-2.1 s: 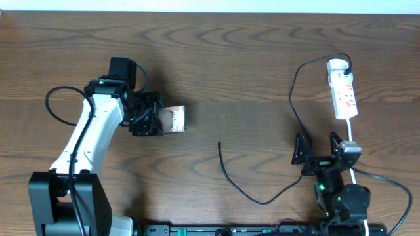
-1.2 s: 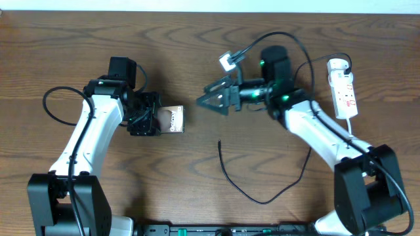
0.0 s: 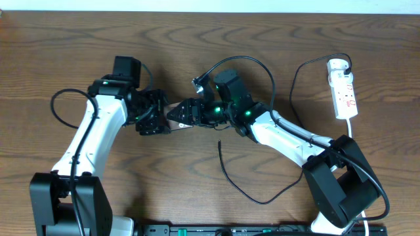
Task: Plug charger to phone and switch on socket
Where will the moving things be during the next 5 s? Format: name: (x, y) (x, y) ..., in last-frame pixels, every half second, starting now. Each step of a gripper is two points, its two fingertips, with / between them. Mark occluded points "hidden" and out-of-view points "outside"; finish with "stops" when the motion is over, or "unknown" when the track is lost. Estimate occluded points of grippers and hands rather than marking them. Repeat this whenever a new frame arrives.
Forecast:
Galaxy smartphone: (171, 117) (179, 119) (179, 119) (181, 119) (182, 119) (196, 93) (210, 68) (212, 53) (208, 54) (198, 62) (193, 65)
robot's left gripper: (167, 130)/(168, 106) (178, 130)/(178, 107) (178, 130)/(179, 107) (179, 130)/(181, 106) (181, 134)/(183, 103) (183, 125)/(187, 94) (185, 82)/(197, 56) (183, 55)/(198, 34) (184, 59)/(194, 40) (184, 58)/(186, 40) (182, 54)/(183, 40)
robot's right gripper: (169, 116)/(183, 119) (175, 116)/(181, 117) (179, 117)/(184, 118) (181, 117)/(181, 117) (183, 117)/(183, 118) (197, 104)/(198, 104) (223, 69)/(223, 70) (220, 54)/(220, 54) (211, 53)/(211, 54) (197, 64)/(197, 64) (196, 64)/(196, 64)

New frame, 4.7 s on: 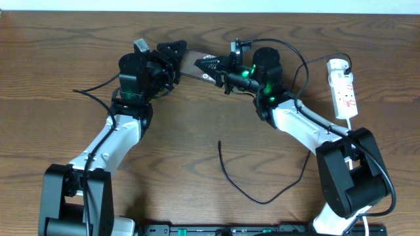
Galaxy smartphone: (194, 65) (192, 65) (190, 66) (188, 66) (186, 67) (184, 67) (157, 72) (121, 79) (127, 91) stops
robot's left gripper: (184, 56)/(186, 42) (182, 52)/(182, 38) (181, 60)/(181, 47) (179, 55)/(179, 51) (178, 54)/(178, 53) (176, 54)/(176, 53) (142, 55)/(142, 54) (113, 63)/(112, 63) (128, 75)/(128, 74) (131, 75)/(131, 74) (123, 74)/(123, 74)
robot's right gripper: (197, 64)/(197, 64) (196, 63)/(196, 64) (195, 66)/(195, 66) (191, 66)/(191, 67) (191, 67)/(191, 67) (186, 59)/(190, 77) (188, 57)/(196, 74) (201, 75)/(220, 89) (220, 105)/(251, 110) (204, 142)/(233, 141) (208, 141)/(228, 141)

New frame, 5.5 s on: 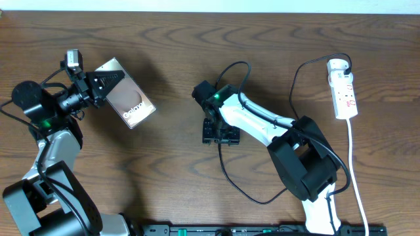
Galaxy smartphone: (125, 92) (125, 92) (125, 92) (125, 92) (125, 92) (125, 92) (137, 93) (146, 90) (154, 89) stops
black charger cable: (309, 151) (309, 151) (309, 151) (309, 150) (306, 145) (303, 140) (294, 142) (288, 142) stops
robot's left gripper: (123, 74)/(123, 74) (123, 74)/(123, 74) (123, 74)/(123, 74) (123, 74)/(123, 74) (123, 74)/(123, 74) (123, 74)/(123, 74) (141, 75)/(141, 75) (146, 71)/(146, 71) (155, 70)/(155, 70) stops
robot's right gripper: (210, 142)/(228, 143) (212, 148)/(232, 149) (219, 149)/(228, 150) (223, 149)/(223, 149) (224, 135)/(224, 135) (207, 92)/(207, 92) (187, 129)/(187, 129) (178, 131)/(178, 131) stops

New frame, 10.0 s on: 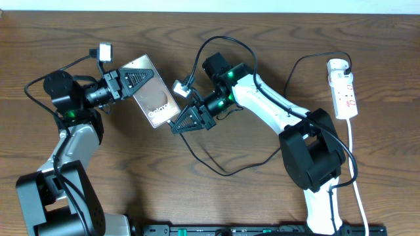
Galaxy smartphone: (150, 91) (150, 88) (149, 84) (148, 81) (154, 91) (140, 104) (140, 126) (146, 144) (155, 139) stops
robot's left gripper: (153, 73)/(153, 73) (152, 71)/(152, 71) (151, 64)/(151, 63) (152, 64)/(153, 64) (162, 76)/(162, 76) (130, 86)/(130, 85) (132, 126)/(133, 126) (136, 137)/(138, 135) (133, 143)/(143, 131) (123, 131)/(143, 114) (115, 112)/(138, 100)
robot's right gripper: (174, 130)/(174, 130) (174, 128)/(174, 128) (172, 119)/(172, 119) (171, 118)/(171, 118) (172, 121)/(168, 110) (179, 107)/(185, 99) (192, 104)/(209, 99) (194, 105)/(213, 100) (194, 105)/(213, 100) (216, 93)/(239, 88) (321, 42)/(355, 49)

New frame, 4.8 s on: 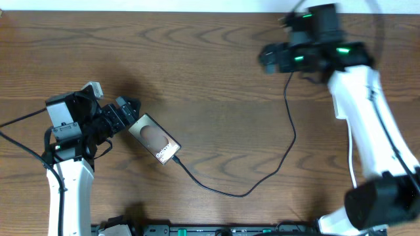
robot's left gripper: (115, 115)/(139, 102) (117, 94)/(143, 85) (125, 89)/(153, 82) (125, 93)/(153, 84) (126, 94)/(154, 86) (126, 94)/(154, 86) (126, 94)/(154, 86) (126, 95)/(154, 88) (125, 99)/(153, 91) stops
robot's right gripper: (266, 55)/(297, 54) (374, 54)/(402, 66) (347, 74)/(367, 82) (333, 77)/(354, 83) (330, 78)/(350, 85) (330, 78)/(349, 85) (330, 78)/(347, 84) (331, 77)/(348, 84) stops

